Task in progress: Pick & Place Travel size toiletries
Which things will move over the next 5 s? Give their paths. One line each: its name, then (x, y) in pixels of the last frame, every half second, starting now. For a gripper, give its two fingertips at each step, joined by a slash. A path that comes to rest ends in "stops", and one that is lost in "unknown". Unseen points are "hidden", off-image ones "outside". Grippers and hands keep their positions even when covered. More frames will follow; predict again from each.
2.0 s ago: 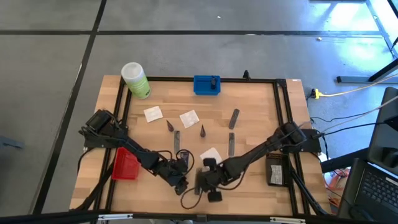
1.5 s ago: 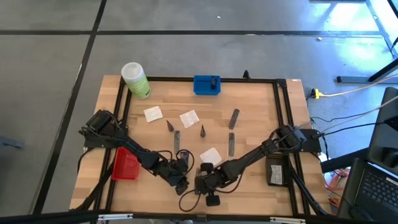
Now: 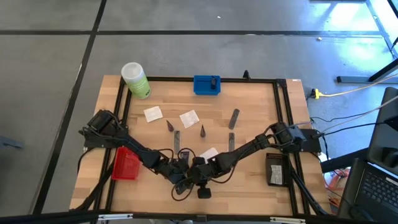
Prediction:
long grey toiletry packet: (186, 183) (185, 182) (185, 182) (188, 179) (189, 177) (188, 176) (189, 176) (189, 176) (190, 177) stops

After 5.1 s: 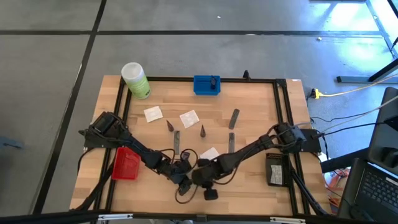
long grey toiletry packet: (193, 176) (194, 171) (179, 154) (160, 152) (148, 158) (141, 161) (128, 156) (129, 159) (129, 162) stops
robot's left gripper: (191, 183)/(191, 183) (190, 181)/(190, 181) (172, 161)/(172, 161) (155, 162)/(155, 162) (143, 169)/(143, 169) (135, 172)/(136, 172) (121, 165)/(121, 165) (124, 168)/(124, 169) (122, 173)/(122, 173) (125, 173)/(125, 173) (125, 173)/(126, 173)
robot's right gripper: (201, 186)/(201, 186) (213, 170)/(213, 169) (216, 166)/(216, 166) (219, 161)/(219, 161) (218, 161)/(218, 161) (230, 153)/(230, 153) (238, 143)/(238, 143) stops

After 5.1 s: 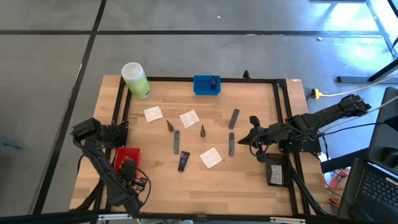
robot's left gripper: (125, 173)/(127, 173) (118, 169)/(122, 171) (137, 161)/(141, 163) (165, 143)/(168, 147) (182, 137)/(185, 142) (211, 153)/(211, 159) (214, 134)/(214, 138) (209, 108)/(209, 109) (203, 122)/(203, 123) (198, 131)/(198, 133) (205, 118)/(204, 125)
robot's right gripper: (238, 143)/(238, 143) (238, 143)/(238, 143) (238, 143)/(238, 142) (238, 143)/(238, 142) (238, 141)/(238, 138) (235, 140)/(235, 138) (235, 139)/(235, 138) (236, 139)/(235, 137) (228, 135)/(228, 134) (224, 134)/(224, 130) (224, 136)/(224, 133)

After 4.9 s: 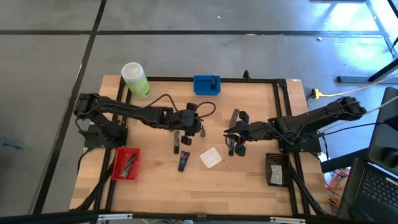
small dark tube: (203, 131) (203, 131) (203, 131) (203, 131) (203, 131) (203, 131) (203, 131) (203, 131) (204, 129) (205, 122) (210, 91)
robot's left gripper: (203, 121)/(202, 127) (206, 117)/(205, 124) (203, 96)/(202, 101) (200, 116)/(198, 120) (200, 121)/(198, 125) (203, 124)/(200, 128) (204, 125)/(201, 128) (203, 128)/(201, 130) (202, 127)/(202, 128) (202, 127)/(202, 128) (213, 111)/(213, 111)
robot's right gripper: (224, 135)/(224, 132) (225, 136)/(225, 134) (226, 132)/(226, 129) (238, 116)/(238, 116) (255, 125)/(255, 124) stops

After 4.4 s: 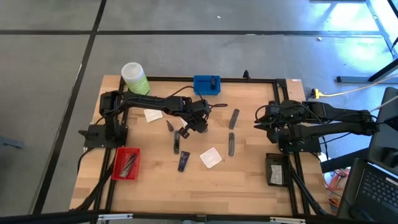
small dark tube: (205, 128) (209, 97) (213, 66) (214, 39) (197, 32) (188, 45) hidden hidden hidden (197, 73) (197, 74)
robot's left gripper: (202, 127)/(202, 128) (210, 117)/(210, 118) (221, 78)/(221, 78) (209, 35)/(209, 35) (195, 31)/(196, 31) (197, 43)/(197, 43) (198, 55)/(198, 55) (197, 61)/(197, 61) (197, 69)/(197, 69) (199, 74)/(199, 74) (197, 77)/(197, 77)

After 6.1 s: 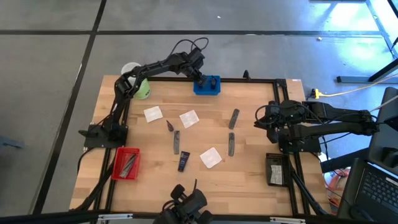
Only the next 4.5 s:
robot's left gripper: (199, 79)/(199, 79) (199, 80)/(199, 80) (199, 80)/(200, 80) (198, 79)/(201, 81) (199, 77)/(202, 79) (197, 73)/(200, 75) (198, 68)/(200, 70) (198, 69)/(199, 71) (191, 85)/(192, 87) (199, 125)/(199, 126)

